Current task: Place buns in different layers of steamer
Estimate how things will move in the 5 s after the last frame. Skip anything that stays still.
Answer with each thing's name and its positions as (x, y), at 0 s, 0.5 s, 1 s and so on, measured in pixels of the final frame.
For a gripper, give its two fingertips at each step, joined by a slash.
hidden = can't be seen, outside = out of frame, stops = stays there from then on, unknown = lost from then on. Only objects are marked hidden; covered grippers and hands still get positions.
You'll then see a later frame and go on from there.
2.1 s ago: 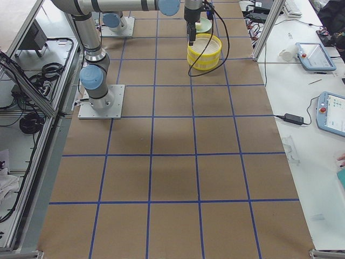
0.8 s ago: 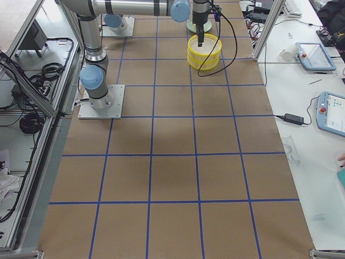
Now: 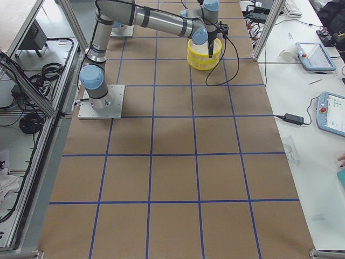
yellow steamer layer: (204, 47) (204, 47) (204, 47) (205, 47) (206, 47) (208, 47) (209, 51) (208, 57) (207, 63) (207, 64) (208, 59)
robot's left gripper: (202, 14)/(200, 20) (201, 20)/(198, 27) (201, 23)/(198, 29) (201, 24)/(198, 29) (201, 24)/(201, 25) (205, 17)/(204, 18) (209, 19)/(209, 20) (211, 30)/(211, 31) (211, 43)/(210, 43) (210, 46)/(209, 47) (211, 41)/(208, 45)
robot's right gripper: (210, 47)/(210, 57) (209, 51)/(209, 61) (208, 53)/(208, 62) (207, 57)/(207, 61) (207, 58)/(207, 59) (208, 55)/(208, 56) (211, 63)/(212, 64) (212, 76)/(212, 77) stops

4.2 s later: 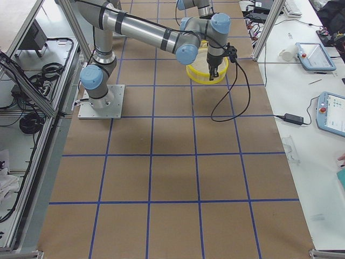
yellow steamer layer: (207, 66) (208, 61) (209, 57) (210, 52) (213, 46) (212, 44) (209, 45) (208, 46) (207, 47) stops
robot's left gripper: (210, 46)/(210, 46) (211, 44)/(208, 47) (209, 34)/(206, 39) (204, 15)/(203, 22) (200, 7)/(201, 14) (195, 11)/(197, 17) (196, 16)/(199, 22) (196, 19)/(198, 25) (195, 20)/(197, 26) (194, 22)/(196, 26) (196, 23)/(197, 24)
robot's right gripper: (211, 79)/(211, 80) (211, 79)/(211, 80) (211, 75)/(211, 76) (212, 63)/(212, 64) (213, 56)/(213, 57) (211, 56)/(210, 57) (206, 57)/(206, 57) (205, 58)/(204, 59) stops

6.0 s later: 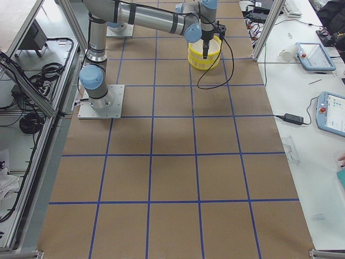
robot's left gripper: (203, 18)/(204, 19) (210, 21)/(211, 21) (210, 32)/(210, 33) (208, 39)/(208, 40) (207, 33)/(210, 36) (202, 17)/(205, 23) outside/(198, 4) outside/(193, 1) outside/(193, 3) stops
robot's right gripper: (206, 48)/(205, 58) (196, 37)/(196, 48) stops

